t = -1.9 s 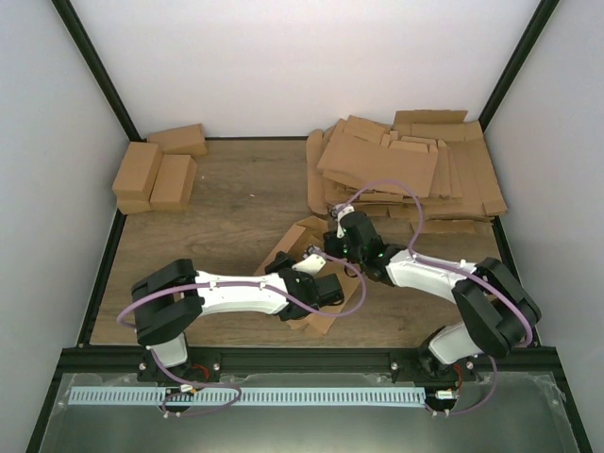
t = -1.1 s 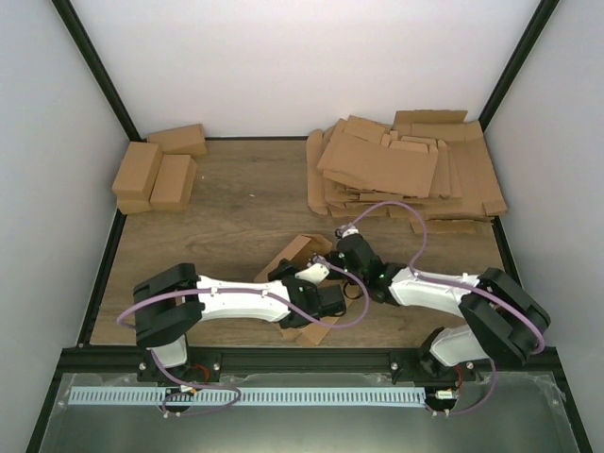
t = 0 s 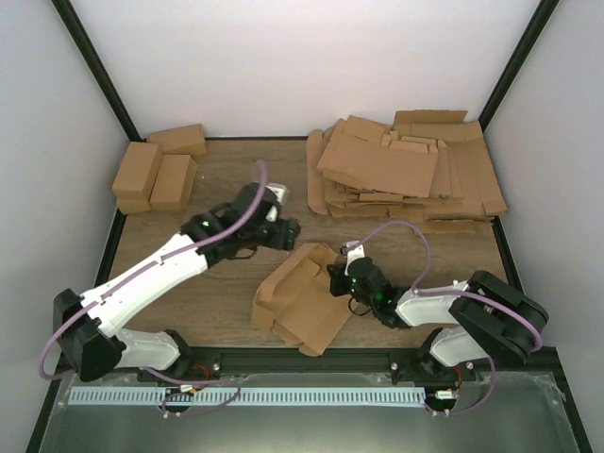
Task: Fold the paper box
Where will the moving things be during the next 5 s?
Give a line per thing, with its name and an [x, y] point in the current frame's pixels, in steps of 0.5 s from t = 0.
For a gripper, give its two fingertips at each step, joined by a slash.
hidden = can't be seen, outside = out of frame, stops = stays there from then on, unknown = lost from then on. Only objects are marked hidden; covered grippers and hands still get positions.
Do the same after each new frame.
brown cardboard box blank: [304, 297] [301, 303] [308, 305] [309, 304] [310, 303] [314, 299] [318, 293] [321, 285] [320, 278] [317, 271] [313, 267]
robot's left gripper: [272, 224]/[300, 230] [283, 267]/[297, 268] [287, 271]/[299, 273] [286, 269]/[299, 272] [286, 269]/[299, 271] [288, 264]/[301, 267] [291, 263]/[303, 265] [291, 259]/[303, 261] [282, 249]/[301, 252] [283, 241]/[298, 243] [281, 233]/[295, 235]
robot's right gripper: [328, 267]/[328, 267] [324, 269]/[325, 269] [313, 283]/[317, 282] [303, 294]/[316, 286] [324, 266]/[336, 260] [321, 271]/[333, 264] [308, 262]/[320, 253] [306, 259]/[318, 249] [302, 249]/[312, 241] [305, 242]/[313, 235] [313, 239]/[322, 230]

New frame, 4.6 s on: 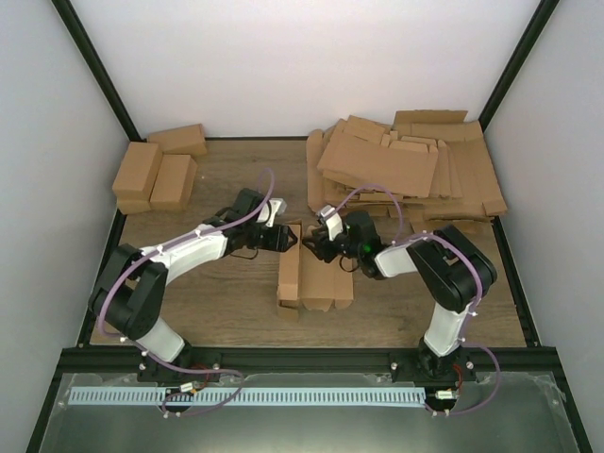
robot's left gripper: [281, 238]/[296, 240] [281, 233]/[295, 235] [281, 235]/[294, 237] [281, 235]/[295, 237] [281, 235]/[295, 237] [284, 238]/[297, 240] [285, 240]/[298, 242] [286, 240]/[299, 242] [289, 239]/[301, 241] [292, 239]/[304, 241] [296, 242]/[307, 244]
robot's right gripper: [304, 241]/[313, 232] [322, 225]/[332, 217] [303, 189]/[314, 185] [293, 216]/[302, 213] [304, 219]/[305, 219] [303, 245]/[311, 244] [313, 238]/[325, 232] [313, 212]/[328, 194] [321, 238]/[331, 227] [314, 244]/[325, 231] [307, 245]/[314, 234]

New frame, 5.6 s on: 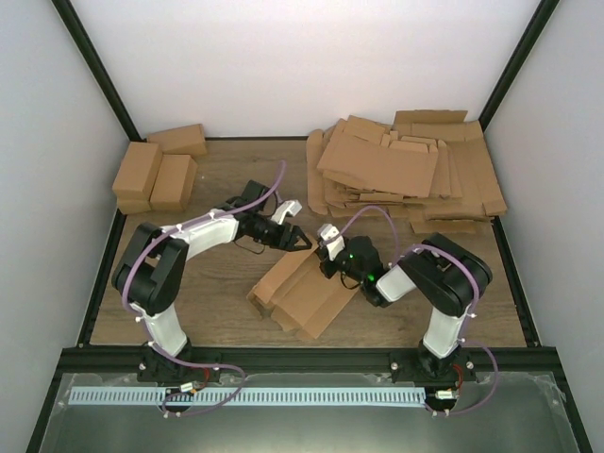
brown cardboard box blank: [305, 291] [303, 288] [300, 284] [300, 267] [302, 241] [303, 229] [292, 221] [275, 235] [269, 245] stops
robot's left gripper: [298, 244]/[310, 246] [298, 243]/[311, 244] [297, 244]/[310, 245] [254, 203]/[283, 207] [236, 248]/[259, 241] [260, 247]/[275, 243] [267, 225]/[267, 225] [248, 238]/[249, 238] [246, 244]/[249, 245] [238, 238]/[266, 242] [221, 208]/[244, 203]
robot's right gripper: [311, 244]/[312, 243] [310, 244]/[316, 238] [312, 239]/[313, 238] [325, 224]/[326, 223] [342, 209]/[343, 210] [342, 208]/[343, 209] [324, 212]/[342, 217] [307, 257]/[328, 257] [299, 236]/[313, 235] [296, 218]/[308, 219] [300, 220]/[313, 219]

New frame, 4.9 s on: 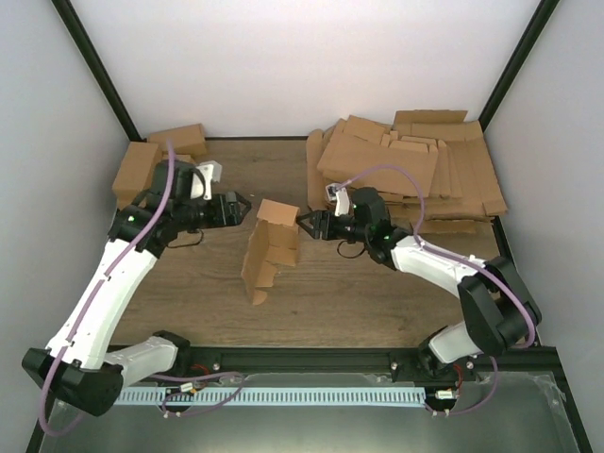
robot's left gripper: [223, 209]/[249, 205] [233, 220]/[247, 214] [246, 224]/[255, 220] [249, 226]/[256, 222] [249, 227]/[257, 223] [249, 228]/[257, 223] [249, 228]/[257, 223] [249, 228]/[257, 223] [249, 228]/[257, 223] [244, 225]/[254, 219] [248, 228]/[257, 222]
robot's right gripper: [298, 220]/[311, 219] [300, 202]/[315, 191] [272, 215]/[282, 196] [271, 226]/[278, 208] [270, 230]/[278, 211] [273, 229]/[278, 217] [273, 236]/[278, 222] [267, 219]/[275, 201] [273, 235]/[278, 221] [273, 235]/[278, 220] [277, 232]/[281, 217]

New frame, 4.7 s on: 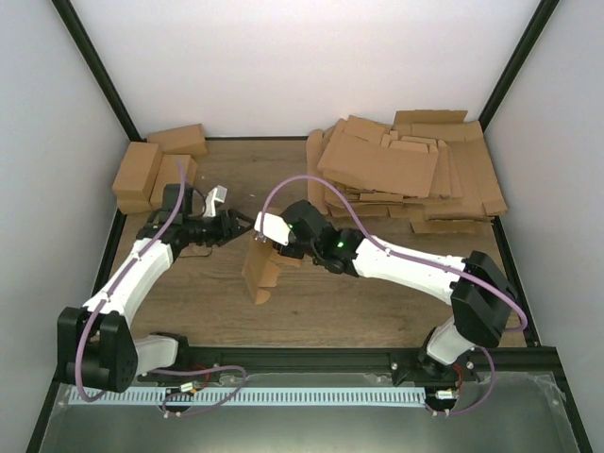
brown cardboard box blank: [271, 253] [273, 251] [283, 248] [287, 245] [295, 242] [297, 267] [297, 276] [297, 277] [297, 277] [296, 276] [292, 272]
robot's left gripper: [245, 229]/[255, 223] [249, 228]/[258, 222] [258, 229]/[266, 223] [249, 214]/[261, 208] [227, 200]/[241, 194] [245, 240]/[259, 234] [252, 235]/[270, 232] [273, 227]/[298, 240] [282, 240]/[307, 253] [287, 249]/[299, 254] [287, 248]/[291, 249]
robot's right gripper: [273, 233]/[278, 218] [278, 232]/[281, 217] [276, 225]/[278, 215] [279, 215]/[280, 213] [307, 208]/[308, 207] [310, 254]/[315, 251] [308, 248]/[326, 240] [317, 232]/[337, 220] [310, 256]/[322, 242] [312, 256]/[324, 245] [313, 261]/[323, 252]

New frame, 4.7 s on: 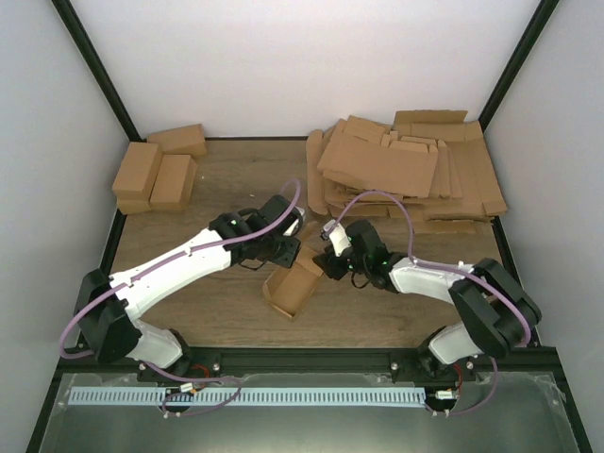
brown cardboard box blank: [295, 275] [290, 271] [285, 267] [280, 263] [283, 269] [286, 271] [294, 282] [294, 282] [298, 282] [302, 281] [304, 278]
robot's left gripper: [286, 249]/[295, 252] [282, 245]/[286, 246] [273, 245]/[276, 245] [274, 243]/[278, 243] [270, 242]/[281, 243] [248, 231]/[265, 229] [270, 247]/[271, 247] [290, 252]/[290, 252] [294, 259]/[295, 259] [296, 259]/[296, 259] [300, 246]/[306, 247]
robot's right gripper: [314, 260]/[325, 250] [312, 258]/[322, 249] [307, 263]/[315, 254] [308, 259]/[309, 258] [304, 265]/[313, 252] [304, 259]/[318, 244] [337, 268]/[337, 268] [333, 278]/[333, 278] [327, 273]/[327, 273] [327, 271]/[328, 271] [335, 270]/[344, 272]

